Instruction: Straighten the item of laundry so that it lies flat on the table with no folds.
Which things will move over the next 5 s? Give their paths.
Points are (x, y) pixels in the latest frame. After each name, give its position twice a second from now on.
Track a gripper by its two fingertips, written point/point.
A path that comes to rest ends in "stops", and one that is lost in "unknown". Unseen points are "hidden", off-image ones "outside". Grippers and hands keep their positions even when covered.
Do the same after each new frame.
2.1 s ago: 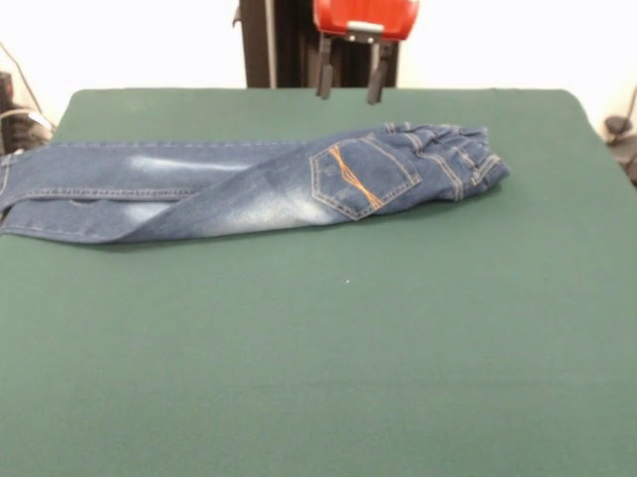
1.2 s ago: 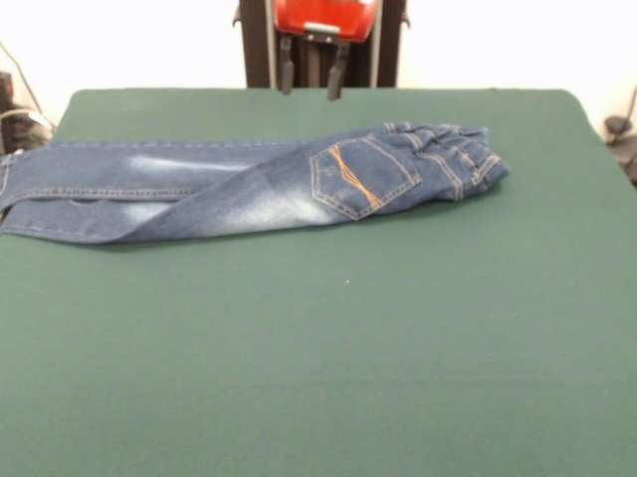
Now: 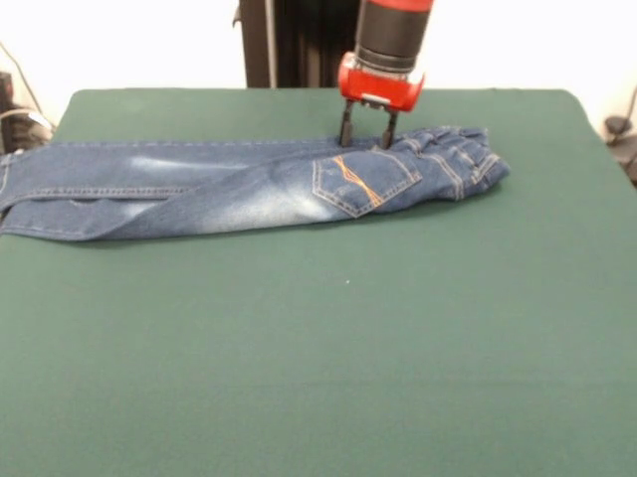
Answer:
gripper: (379, 155)/(349, 148) (378, 154)/(350, 146) (376, 152)/(349, 142) (376, 154)/(348, 144) (376, 155)/(348, 145) (376, 154)/(348, 143) (374, 156)/(346, 144) (373, 156)/(346, 145) (375, 157)/(348, 145) (388, 182)/(358, 171) (392, 188)/(361, 177)

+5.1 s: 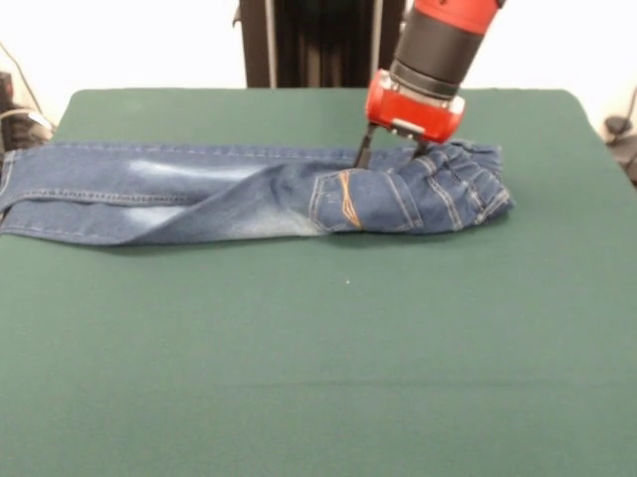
blue jeans: (258, 193) (261, 193) (266, 199) (268, 204) (269, 206) stops
gripper: (397, 188)/(365, 177) (435, 177)/(400, 166) (474, 180)/(435, 169) (459, 234)/(417, 225) (477, 236)/(435, 229) (516, 182)/(472, 175) (549, 153)/(505, 147) (495, 199)/(460, 186) (474, 212)/(447, 195) (473, 218)/(450, 203) (466, 216)/(461, 212)

